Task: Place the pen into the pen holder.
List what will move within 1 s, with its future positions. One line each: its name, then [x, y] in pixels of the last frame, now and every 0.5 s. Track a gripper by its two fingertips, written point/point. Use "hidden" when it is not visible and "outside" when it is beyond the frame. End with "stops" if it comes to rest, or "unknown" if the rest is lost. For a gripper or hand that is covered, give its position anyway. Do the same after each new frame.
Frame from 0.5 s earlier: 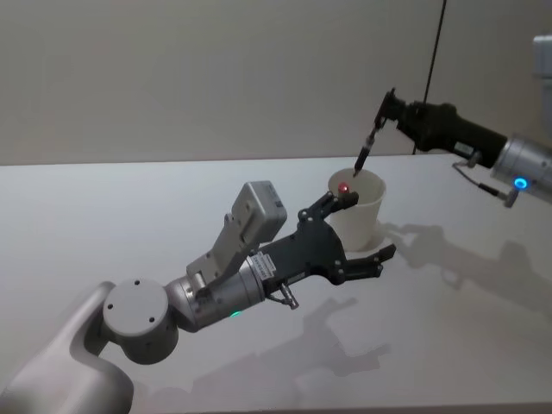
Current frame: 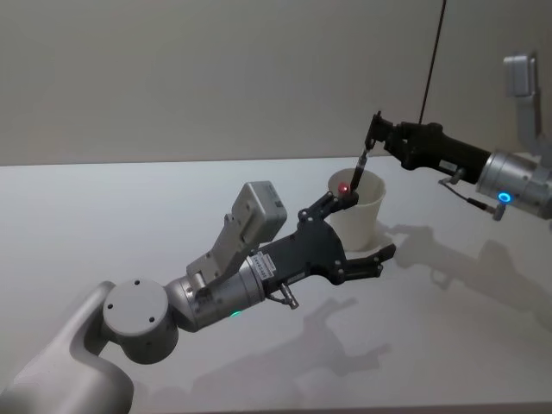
black pen: [364, 155] [361, 196] [354, 196]
robot's right gripper: [374, 130]/[377, 127] [364, 140]/[377, 129] [358, 147]/[384, 125]

